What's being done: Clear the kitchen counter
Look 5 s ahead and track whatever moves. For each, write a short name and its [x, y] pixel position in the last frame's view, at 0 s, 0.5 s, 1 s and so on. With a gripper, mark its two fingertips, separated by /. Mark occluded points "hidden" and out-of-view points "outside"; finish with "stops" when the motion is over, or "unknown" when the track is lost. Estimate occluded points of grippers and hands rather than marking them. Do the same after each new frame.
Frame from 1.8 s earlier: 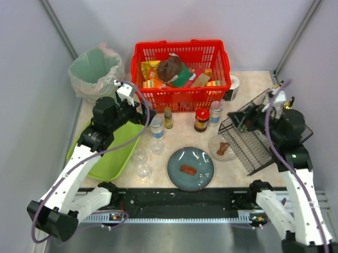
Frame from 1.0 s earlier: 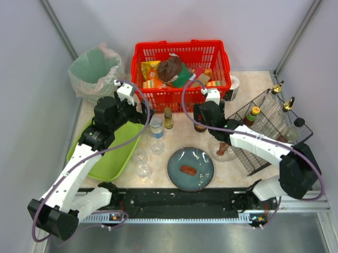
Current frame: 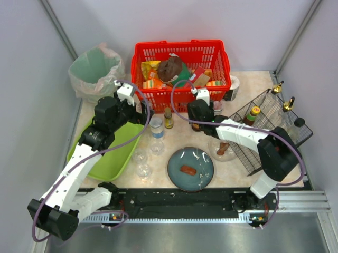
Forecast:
red-lidded sauce jar: [199, 119] [198, 122] [217, 108] [248, 110] [259, 119] [262, 124] hidden hidden [255, 132] stops
robot's right gripper: [193, 116]/[205, 114] [192, 118]/[205, 115] [214, 100]/[229, 99] [246, 101]/[263, 104] [257, 109]/[274, 114] [264, 114]/[279, 121] [264, 120]/[278, 126] [259, 127]/[272, 133] [256, 125]/[268, 132] [256, 124]/[268, 132] [257, 126]/[270, 134]

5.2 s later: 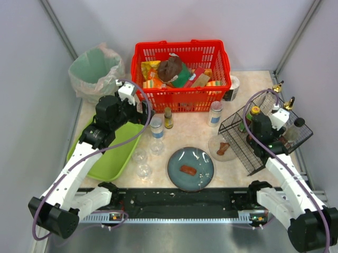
small yellow-labelled bottle: [168, 118] [168, 118] [168, 118] [168, 118] [168, 118] [168, 118] [168, 118] [168, 118] [192, 117] [217, 115] [245, 118]
robot's left gripper: [137, 105]/[154, 112] [137, 105]/[154, 112] [137, 105]/[154, 111] [137, 104]/[154, 111] [137, 104]/[154, 111] [123, 101]/[143, 104] [115, 102]/[136, 102] [116, 102]/[136, 102] stops
robot's right gripper: [257, 126]/[270, 134] [258, 121]/[273, 131] [253, 107]/[272, 113] [227, 108]/[242, 106] [197, 116]/[211, 111] [171, 116]/[182, 110] [162, 109]/[172, 104] [164, 110]/[171, 107] [172, 112]/[175, 111] [210, 101]/[215, 101] [252, 106]/[257, 108]

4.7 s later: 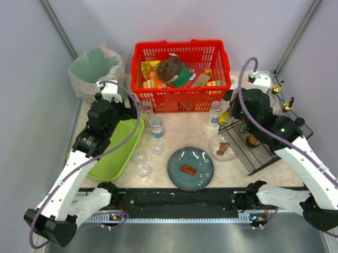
small yellow-labelled bottle: [229, 114] [257, 122] [275, 130] hidden hidden [267, 148] stops
robot's left gripper: [117, 102]/[138, 103] [118, 102]/[139, 103] [120, 103]/[141, 104] [121, 103]/[141, 104] [122, 103]/[142, 104] [122, 103]/[142, 104] [123, 103]/[143, 105] stops
robot's right gripper: [234, 102]/[239, 103] [263, 109]/[269, 111] [284, 123]/[289, 125] [278, 135]/[283, 138] [274, 138]/[278, 141] [271, 136]/[281, 143] [260, 121]/[277, 128] [223, 121]/[240, 118] [213, 109]/[231, 108] [207, 108]/[224, 106] [209, 106]/[219, 105]

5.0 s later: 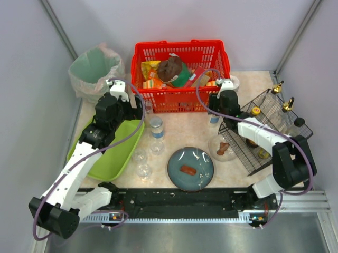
blue-labelled shaker with silver lid: [215, 114] [212, 115] [220, 117] [230, 120] [236, 123] stops
robot's left gripper: [125, 104]/[145, 106] [125, 104]/[144, 106] [125, 104]/[144, 106] [125, 104]/[144, 106] [125, 104]/[144, 105] [125, 104]/[144, 105] [126, 104]/[145, 106] [126, 104]/[145, 106] [111, 103]/[132, 101] [101, 105]/[122, 100] [108, 105]/[129, 101]
robot's right gripper: [209, 106]/[219, 105] [203, 108]/[213, 107] [225, 99]/[238, 100] [236, 106]/[249, 108] [233, 114]/[245, 116] [230, 114]/[245, 119] [231, 107]/[249, 111] [200, 112]/[219, 108] [165, 126]/[181, 116] [148, 129]/[165, 121] [149, 126]/[161, 121]

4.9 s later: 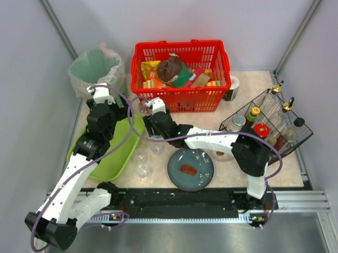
blue-labelled shaker with silver lid: [157, 129] [161, 130] hidden [234, 128] [249, 139] [246, 139] [245, 139] [245, 139] hidden [245, 139] [245, 139]
robot's left gripper: [108, 105]/[128, 101] [108, 105]/[129, 102] [109, 105]/[130, 102] [110, 105]/[130, 102] [110, 105]/[130, 102] [110, 105]/[131, 102] [110, 105]/[131, 102] [111, 105]/[131, 103] [111, 105]/[131, 103] [98, 106]/[119, 100] [90, 108]/[110, 99]
robot's right gripper: [148, 126]/[161, 120] [155, 126]/[165, 121] [182, 108]/[195, 106] [233, 118]/[246, 120] [249, 128]/[263, 132] [244, 133]/[256, 138] [238, 126]/[257, 134] [227, 117]/[246, 121] [187, 122]/[203, 117] [151, 117]/[168, 110] [138, 116]/[154, 108]

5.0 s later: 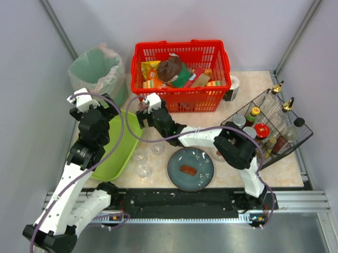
clear glass jar: [147, 114] [147, 114] [156, 118] [176, 118] [210, 123] [238, 137] [248, 143] [256, 147] hidden hidden hidden
robot's left gripper: [90, 109]/[110, 99] [91, 109]/[111, 99] [93, 108]/[113, 99] [96, 107]/[117, 100] [99, 107]/[120, 100] [101, 107]/[121, 100] stops
robot's right gripper: [138, 116]/[154, 108] [137, 111]/[151, 105] [147, 112]/[159, 107] [165, 104]/[180, 99] [204, 109]/[221, 108] [234, 121]/[251, 124] [246, 126]/[263, 130] [256, 130]/[272, 134] [257, 134]/[273, 139] [255, 137]/[270, 144] [251, 141]/[266, 148]

